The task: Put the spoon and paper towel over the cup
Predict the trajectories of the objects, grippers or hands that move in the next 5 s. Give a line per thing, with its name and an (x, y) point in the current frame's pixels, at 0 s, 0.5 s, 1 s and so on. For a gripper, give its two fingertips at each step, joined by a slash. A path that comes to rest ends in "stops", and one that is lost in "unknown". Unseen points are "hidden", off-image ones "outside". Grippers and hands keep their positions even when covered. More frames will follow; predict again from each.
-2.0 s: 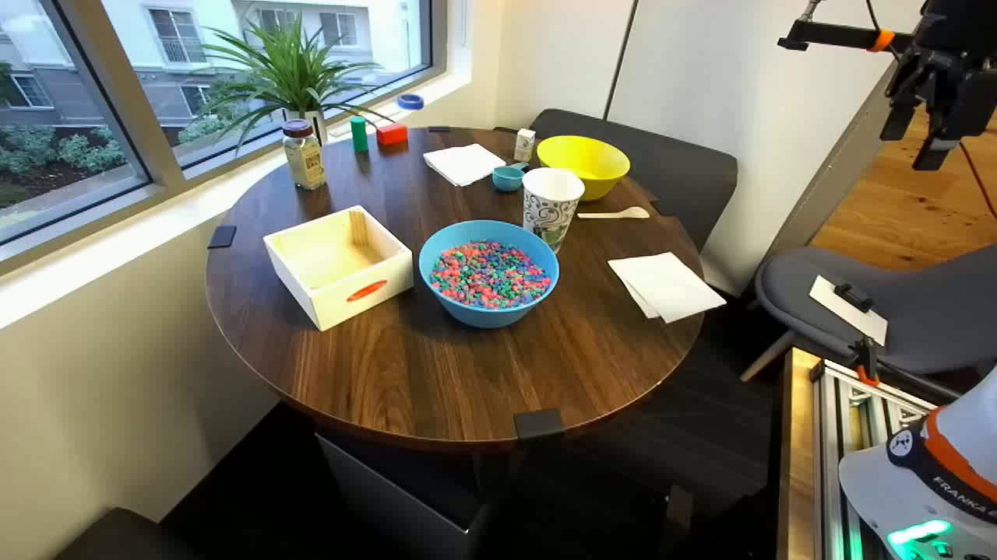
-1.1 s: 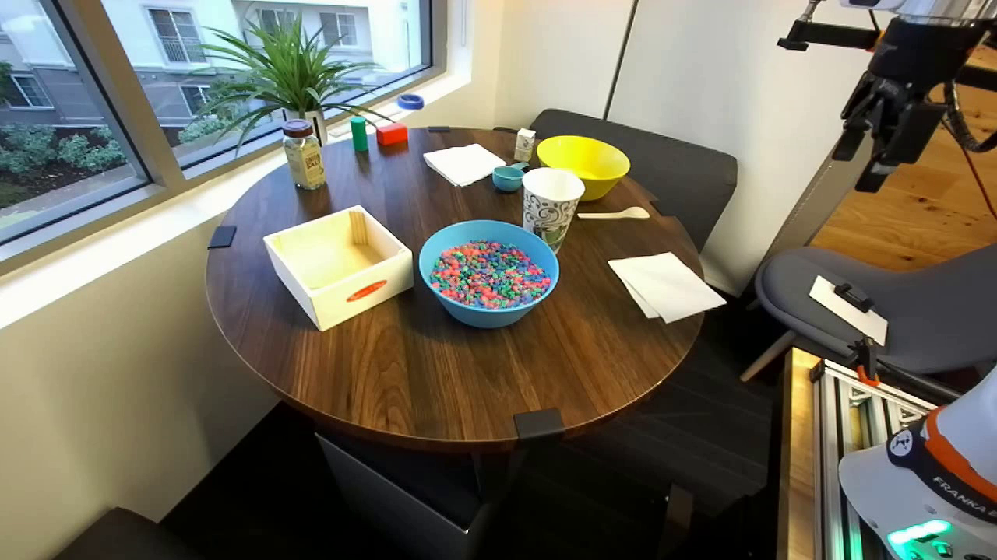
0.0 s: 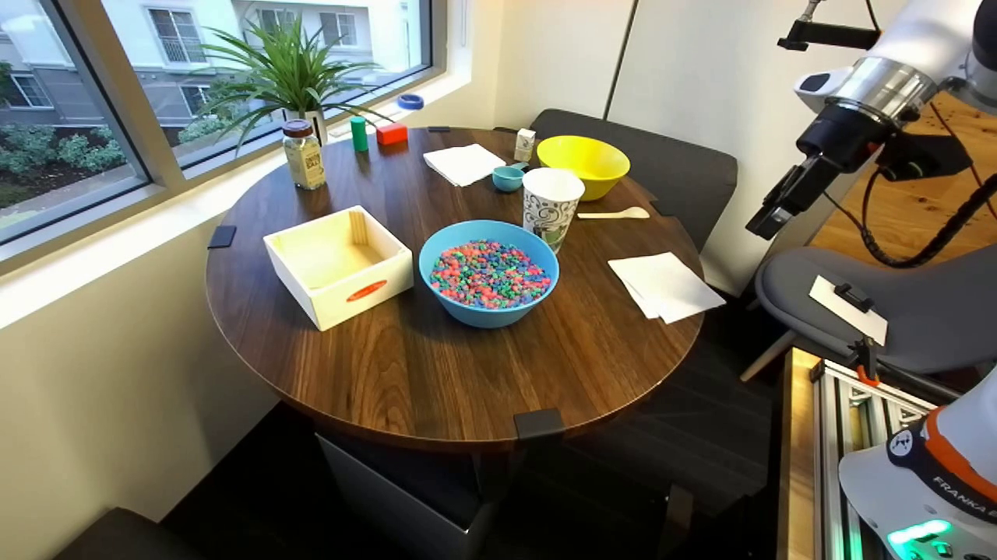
gripper: (751, 232)/(759, 238) (746, 261)/(755, 257) (751, 282)/(757, 275) (739, 292)/(742, 284) (728, 304)/(730, 295) (724, 305)/(724, 302) (723, 304)/(723, 304) (718, 303)/(719, 298) (708, 303)/(712, 293) (707, 312)/(708, 308) (710, 309)/(710, 308)

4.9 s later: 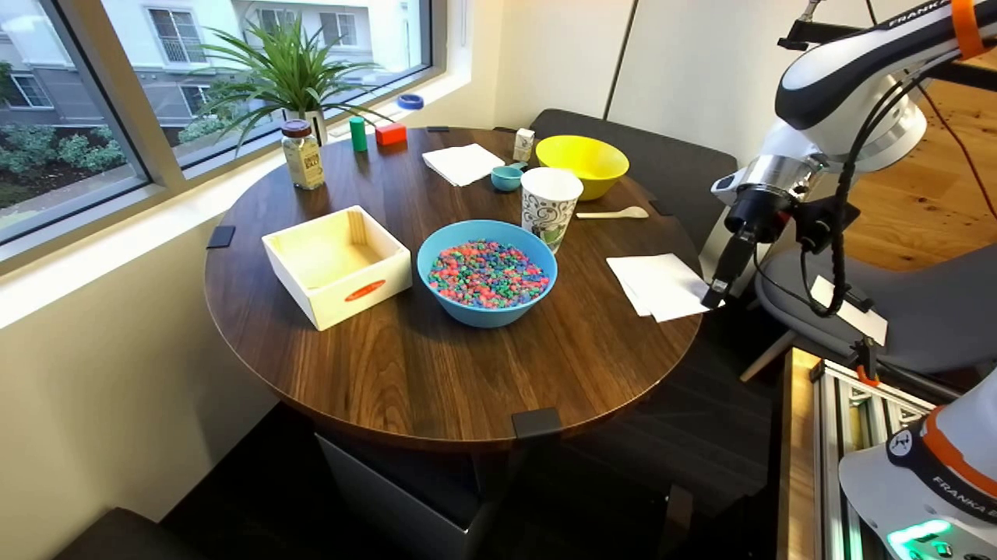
white paper towel: (662, 286) (659, 279) (666, 273) (688, 256) (706, 234) (709, 201) (713, 168) (698, 138) (659, 117) (622, 115) (602, 121)
gripper: (710, 310)/(710, 309) (707, 301)/(707, 301) (710, 285)/(711, 284) (730, 250)/(731, 250) (737, 229)/(738, 229) (738, 204)/(739, 205) (739, 151)/(740, 153) (718, 111)/(719, 114) (673, 89)/(675, 92) (633, 81)/(634, 84) (612, 101)/(613, 104)

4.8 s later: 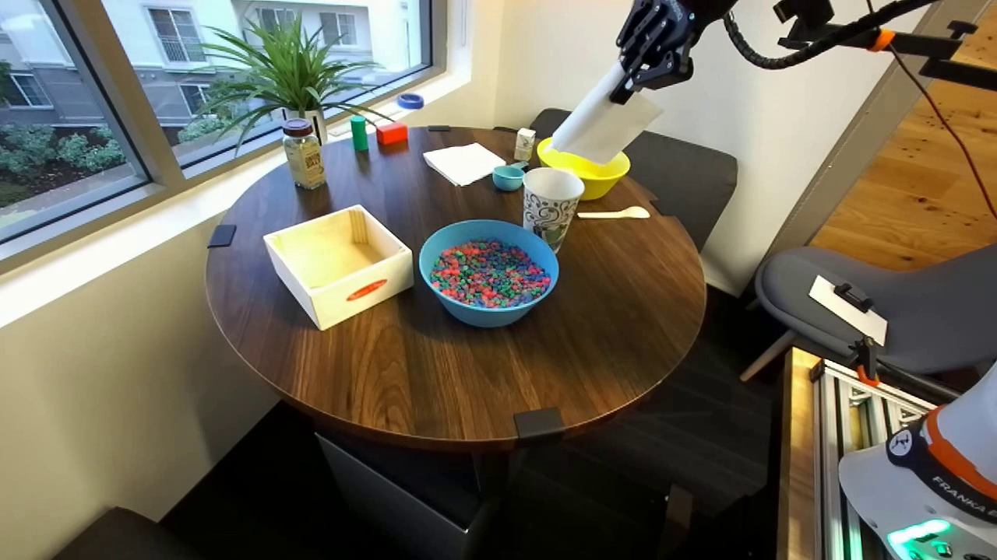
white paper towel: (603, 121) (600, 121) (593, 122) (569, 131) (554, 142) (542, 156) (547, 167) (546, 175) (544, 183) stops
gripper: (616, 96)/(616, 99) (612, 101)/(613, 103) (604, 90)/(604, 93) (581, 111)/(582, 114) (568, 121)/(569, 124) (567, 139)/(568, 143) (574, 153)/(575, 156) (579, 165)/(580, 168) (589, 180)/(590, 183) (598, 173)/(598, 176) (598, 165)/(598, 168)

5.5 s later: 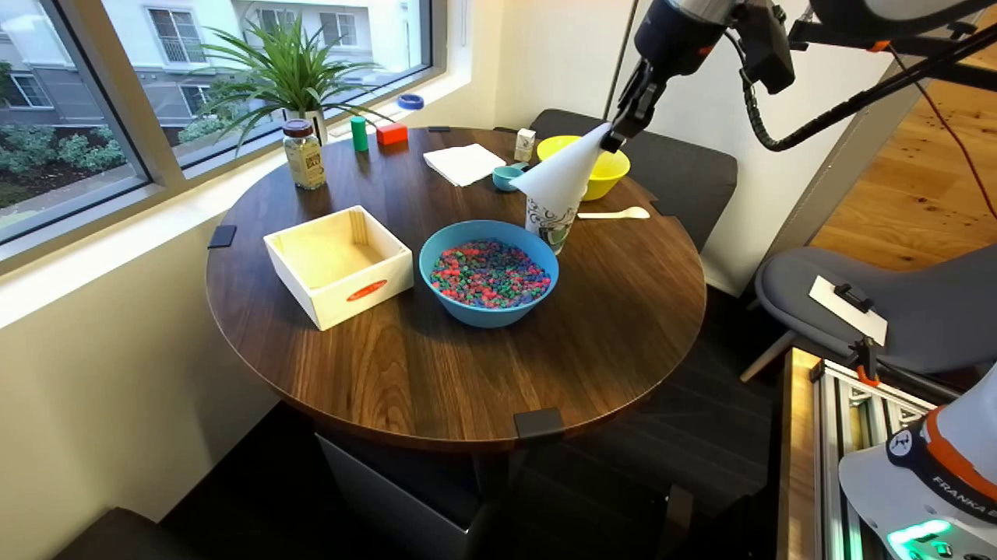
gripper: (609, 145)/(609, 147) (624, 163)/(624, 165) (616, 145)/(616, 147) (608, 138)/(608, 140) (604, 152)/(603, 153) (610, 161)/(609, 162) (607, 162)/(606, 162) (607, 157)/(606, 158) (606, 140)/(605, 140) (600, 159)/(599, 159) (603, 169)/(601, 168)

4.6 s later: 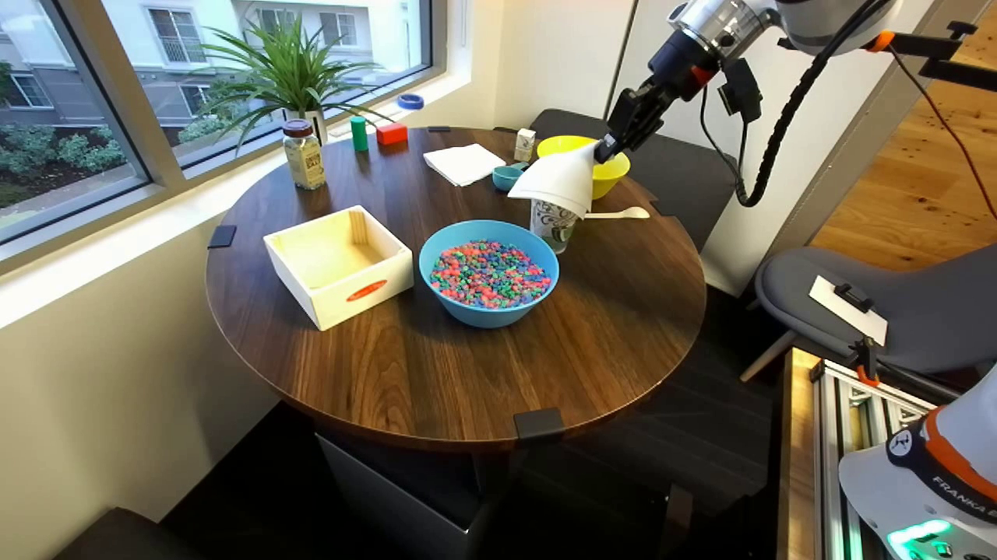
gripper: (600, 162)/(599, 162) (604, 170)/(603, 169) (615, 170)/(601, 165) (638, 163)/(615, 164) (646, 166)/(627, 177) (647, 173)/(628, 184) (644, 190)/(627, 205) (640, 197)/(625, 215) (634, 202)/(622, 223) (627, 205)/(616, 228) (626, 215)/(616, 238)

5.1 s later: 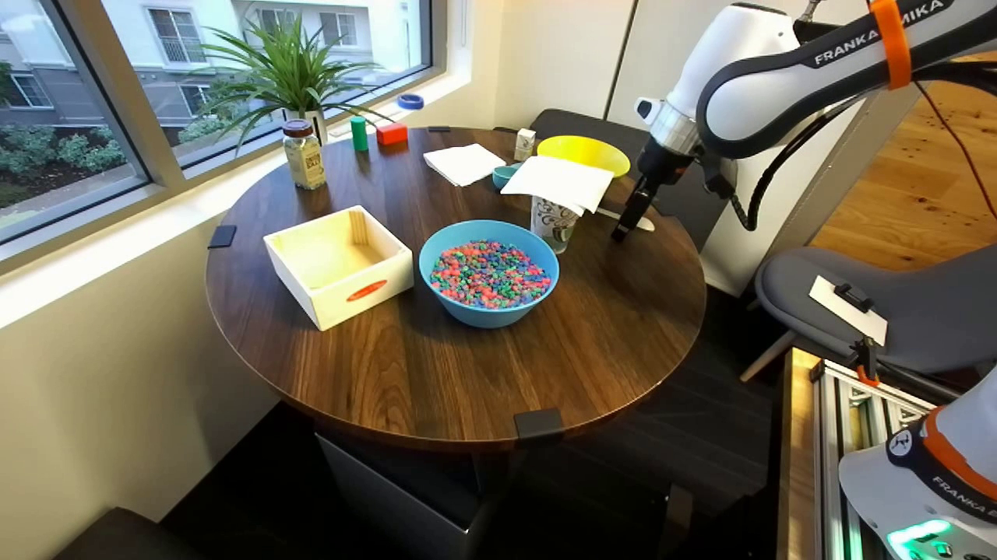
wooden spoon: (625, 218) (625, 221) (625, 221) (625, 221) (625, 214) (630, 188) (634, 153) (621, 135) (597, 135) (587, 146) (577, 156)
gripper: (627, 216)/(617, 239) (625, 219)/(618, 235) (627, 214)/(617, 232) (621, 219)/(618, 223) (619, 216)/(617, 220) (627, 184)/(625, 189) (636, 155)/(634, 160) (619, 123)/(617, 127) (591, 135)/(588, 139) (573, 155)/(571, 158) (571, 161)/(569, 165)

